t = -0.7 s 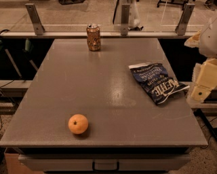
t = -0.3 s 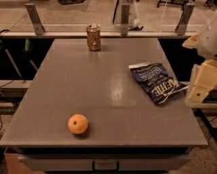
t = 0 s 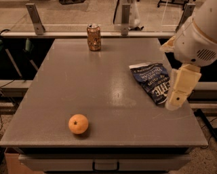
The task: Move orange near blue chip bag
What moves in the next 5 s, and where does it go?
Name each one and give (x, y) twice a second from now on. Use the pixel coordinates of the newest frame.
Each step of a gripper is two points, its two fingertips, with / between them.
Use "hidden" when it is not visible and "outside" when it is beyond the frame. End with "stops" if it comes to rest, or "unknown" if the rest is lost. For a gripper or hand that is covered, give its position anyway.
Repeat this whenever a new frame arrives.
orange fruit: (78, 124) (78, 124) (78, 124) (78, 124) (78, 124) (78, 124) (78, 124) (79, 123) (80, 118) (86, 107) (90, 106)
robot gripper: (160, 49)/(171, 108) (120, 63)/(135, 126) (103, 68)/(120, 133) (96, 71)/(112, 136) (83, 80)/(97, 143) (69, 89)/(83, 151) (65, 102)/(74, 147) (66, 114)/(71, 139) (68, 114)/(71, 132) (74, 103)/(76, 120) (78, 101)/(79, 118)

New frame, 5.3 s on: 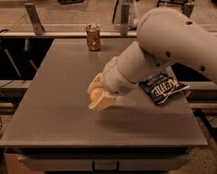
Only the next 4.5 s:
orange fruit: (100, 96) (109, 83) (118, 77) (122, 75) (124, 77) (127, 78) (126, 74) (123, 70) (120, 65) (117, 65)
robot gripper: (88, 91)/(90, 107) (99, 79)/(100, 94) (108, 73)/(110, 86) (113, 72)/(114, 84) (115, 73)/(117, 87) (117, 68)/(122, 94) (124, 58)/(130, 98) (139, 49)/(140, 100) (166, 39)/(161, 101) (194, 38)/(180, 106)

